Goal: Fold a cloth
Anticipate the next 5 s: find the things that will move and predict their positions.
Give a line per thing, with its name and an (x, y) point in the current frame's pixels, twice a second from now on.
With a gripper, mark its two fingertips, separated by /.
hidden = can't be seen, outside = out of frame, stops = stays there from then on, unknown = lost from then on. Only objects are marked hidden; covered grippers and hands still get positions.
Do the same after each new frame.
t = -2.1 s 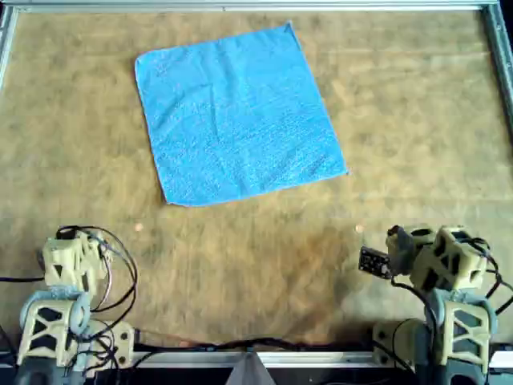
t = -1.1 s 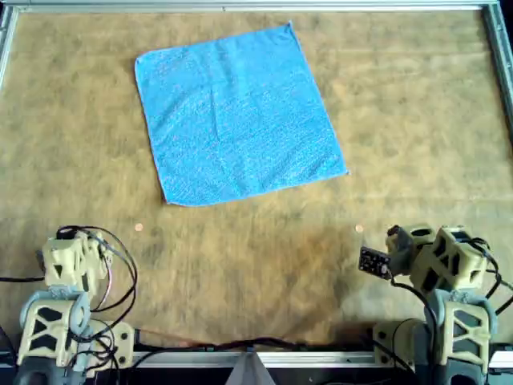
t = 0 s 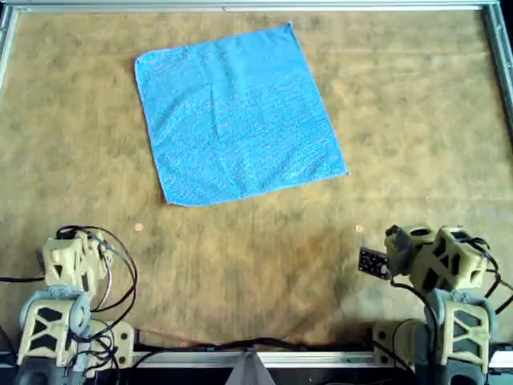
left gripper: (93, 245)/(96, 250) (96, 229)/(99, 240) (119, 225)/(120, 236) (130, 213)/(132, 225) (134, 201)/(136, 215) (148, 201)/(151, 216) (161, 193)/(162, 210) (168, 189)/(169, 207) (172, 187)/(172, 206) (176, 186)/(176, 205) (176, 186)/(176, 205)
right gripper: (390, 228)/(386, 233) (378, 221)/(373, 233) (379, 218)/(372, 232) (385, 205)/(377, 221) (378, 188)/(375, 202) (352, 183)/(357, 195) (346, 174)/(350, 185) (339, 166)/(344, 179) (333, 160)/(339, 176) (327, 154)/(334, 173) (326, 154)/(333, 172)

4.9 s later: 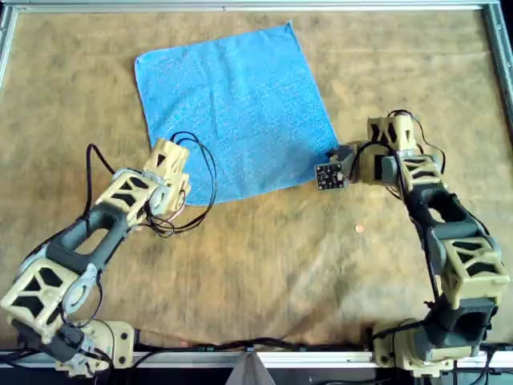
blue cloth: (236, 116) (236, 116) (236, 117) (241, 125) (247, 133) (251, 145) (251, 139) (249, 120) (248, 111) stops
left gripper: (176, 186)/(176, 205) (176, 188)/(176, 205) (176, 197)/(176, 202) (174, 201)/(174, 206) (172, 205)/(172, 209) (167, 212)/(167, 217) (172, 187)/(172, 192) (165, 124)/(166, 129) (168, 95)/(170, 99) (163, 87)/(164, 91) (162, 80)/(166, 92)
right gripper: (326, 153)/(333, 172) (325, 156)/(331, 170) (326, 162)/(329, 167) (329, 177)/(331, 182) (333, 192)/(334, 197) (337, 209)/(338, 214) (331, 176)/(333, 180) (323, 121)/(323, 125) (317, 96)/(317, 100) (325, 85)/(322, 90) (330, 79)/(327, 90)

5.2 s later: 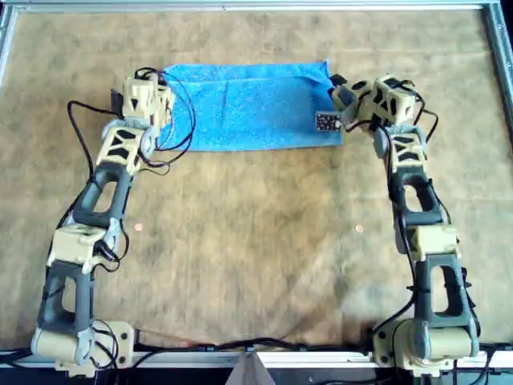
left gripper: (161, 78)/(167, 92) (154, 59)/(159, 75) (111, 79)/(115, 99) (105, 119)/(108, 136) (100, 160)/(101, 172) (101, 196)/(99, 205) (110, 209)/(108, 216) (111, 206)/(112, 222) (125, 186)/(127, 204) (142, 162)/(144, 181) (160, 139)/(162, 158)
right gripper: (332, 76)/(329, 91) (336, 60)/(332, 76) (378, 76)/(383, 85) (380, 115)/(382, 125) (382, 154)/(380, 164) (380, 188)/(376, 199) (375, 192)/(371, 201) (374, 180)/(368, 195) (362, 165)/(358, 181) (347, 149)/(346, 166) (332, 134)/(334, 151)

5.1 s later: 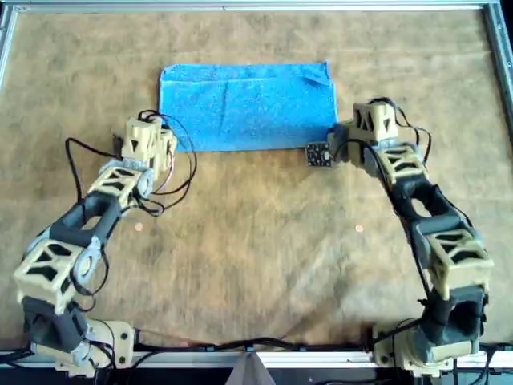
blue cloth: (248, 107) (248, 107) (248, 107) (249, 107) (246, 112) (244, 127) (243, 143) (245, 154) (247, 163) (248, 169) (248, 169)
left gripper: (163, 134)/(166, 153) (167, 131)/(168, 149) (168, 134)/(169, 148) (170, 141)/(170, 147) (164, 145)/(164, 150) (159, 161)/(159, 166) (153, 180)/(153, 185) (155, 190)/(155, 198) (158, 198)/(158, 210) (155, 193)/(157, 209) (135, 178)/(142, 194)
right gripper: (329, 131)/(332, 148) (327, 127)/(330, 143) (326, 130)/(329, 143) (327, 136)/(329, 142) (326, 141)/(328, 145) (328, 154)/(330, 158) (330, 170)/(333, 174) (335, 178)/(337, 186) (341, 185)/(342, 198) (351, 187)/(351, 204) (366, 189)/(363, 208)

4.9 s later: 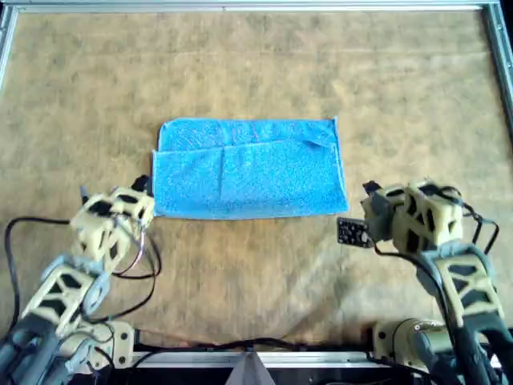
blue cloth: (248, 169) (248, 169) (248, 169) (248, 169) (248, 169) (248, 169) (240, 163) (221, 159) (206, 164) stops
left gripper: (145, 176)/(150, 192) (112, 180)/(122, 193) (103, 179)/(114, 192) stops
right gripper: (365, 184)/(364, 203) (369, 196)/(364, 212) (361, 201)/(360, 218) (343, 205)/(344, 222) (331, 201)/(333, 215) (327, 200)/(328, 207) (308, 162)/(310, 167) (237, 140)/(238, 145) (179, 168)/(180, 173) (175, 176)/(176, 184) (184, 176)/(184, 188)

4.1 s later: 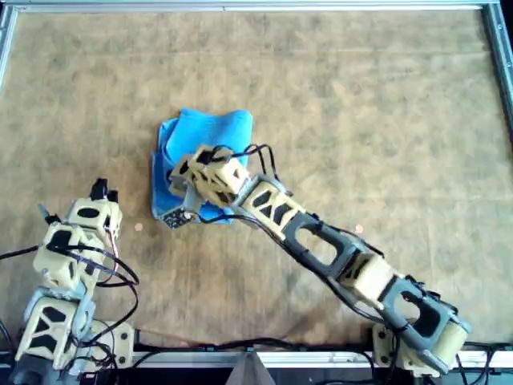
left gripper: (103, 179)/(114, 192) (103, 179)/(114, 192) (103, 179)/(114, 192) (103, 179)/(114, 192) (103, 179)/(114, 192) (103, 179)/(114, 192) (102, 180)/(112, 192) (95, 184)/(101, 194) (88, 189)/(91, 197) (83, 196)/(83, 203) (82, 209)/(82, 216)
right gripper: (168, 176)/(169, 180) (177, 176)/(177, 185) (186, 176)/(186, 189) (206, 171)/(206, 188) (275, 150)/(276, 164) (345, 128)/(346, 140) (400, 116)/(401, 126) (398, 140)/(396, 148) (396, 164)/(392, 171) (400, 180)/(394, 184) (408, 188)/(402, 191)

